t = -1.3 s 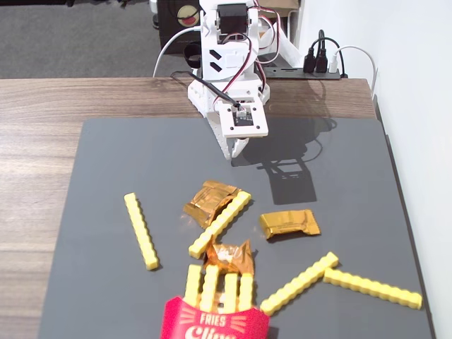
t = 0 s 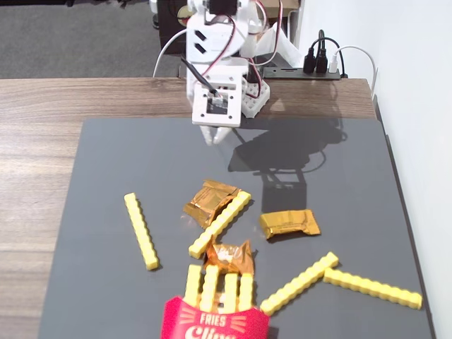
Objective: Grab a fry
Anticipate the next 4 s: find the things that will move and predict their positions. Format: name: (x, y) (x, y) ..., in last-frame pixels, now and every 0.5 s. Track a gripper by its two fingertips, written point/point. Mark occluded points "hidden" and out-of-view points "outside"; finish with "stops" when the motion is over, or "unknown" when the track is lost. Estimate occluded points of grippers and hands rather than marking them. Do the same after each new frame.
yellow crinkle fry: (141, 231) (141, 231) (141, 231) (141, 231) (141, 231) (139, 233) (137, 230) (173, 210) (222, 191)
gripper: (211, 143)/(212, 143) (157, 136)/(158, 136) (128, 153)/(129, 153) (119, 183)/(136, 183) (127, 208)/(150, 205) (129, 213)/(148, 210) (126, 213)/(131, 212) (163, 191)/(168, 191) (224, 169)/(229, 169)

